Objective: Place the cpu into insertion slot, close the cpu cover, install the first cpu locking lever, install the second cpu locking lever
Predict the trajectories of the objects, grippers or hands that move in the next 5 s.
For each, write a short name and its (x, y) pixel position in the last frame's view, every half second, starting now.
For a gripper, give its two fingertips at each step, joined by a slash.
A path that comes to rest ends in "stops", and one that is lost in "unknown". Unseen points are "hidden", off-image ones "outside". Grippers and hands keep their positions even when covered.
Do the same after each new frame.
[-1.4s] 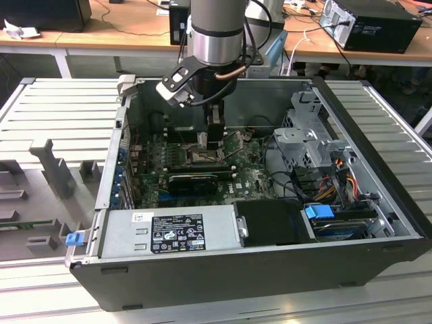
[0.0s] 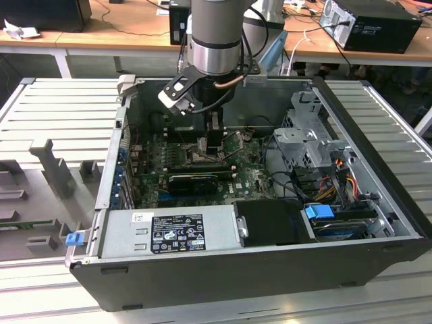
silver square CPU: (209, 144) (209, 146) (209, 147) (209, 148) (208, 149) (207, 150) (206, 151) stops
gripper: (210, 153)/(209, 139) (211, 155)/(210, 141) (211, 158)/(210, 144) (211, 158)/(209, 144) (210, 157)/(209, 144) (207, 159)/(206, 145) (205, 159)/(204, 146) (205, 160)/(203, 147) stops

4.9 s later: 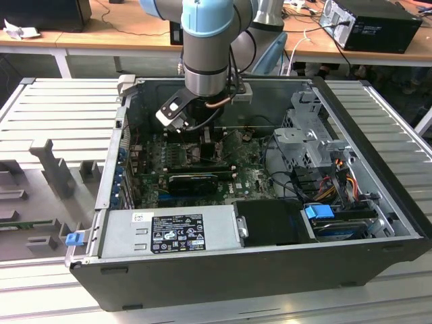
gripper: (205, 163)/(203, 148) (205, 162)/(203, 146) (205, 162)/(203, 146) (205, 160)/(203, 144) (205, 157)/(203, 145) (204, 152)/(204, 150) (204, 150)/(204, 149) (204, 148)/(204, 148) (207, 148)/(207, 148) stops

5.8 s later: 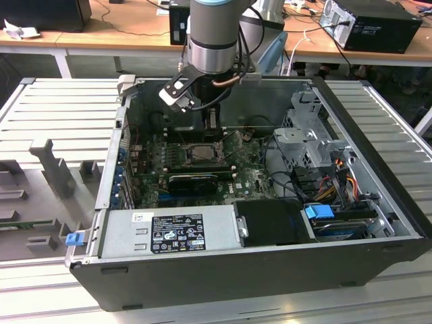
gripper: (208, 142)/(208, 142) (209, 141)/(209, 141) (210, 140)/(210, 140) (211, 139)/(211, 139) (211, 139)/(211, 138) (211, 138)/(211, 138) (211, 137)/(211, 137) (212, 135)/(212, 135) (212, 133)/(212, 132) (215, 132)/(215, 132) (216, 132)/(216, 132)

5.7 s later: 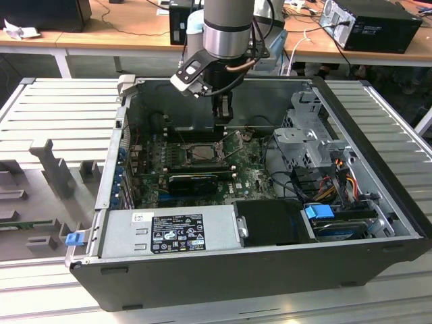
gripper: (218, 132)/(218, 132) (220, 132)/(220, 132) (223, 132)/(223, 132) (228, 132)/(228, 132) (233, 132)/(233, 132) (237, 132)/(237, 132) (243, 132)/(242, 132) (248, 133)/(248, 133) (250, 134)/(250, 134) (250, 136)/(250, 136) (249, 141)/(249, 140)

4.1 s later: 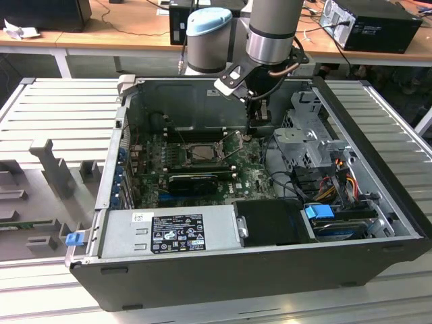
gripper: (250, 134)/(250, 134) (250, 137)/(250, 137) (249, 141)/(249, 141) (246, 141)/(246, 141) (245, 141)/(245, 141) (244, 141)/(244, 141) (242, 141)/(242, 141) (241, 141)/(241, 141) stops

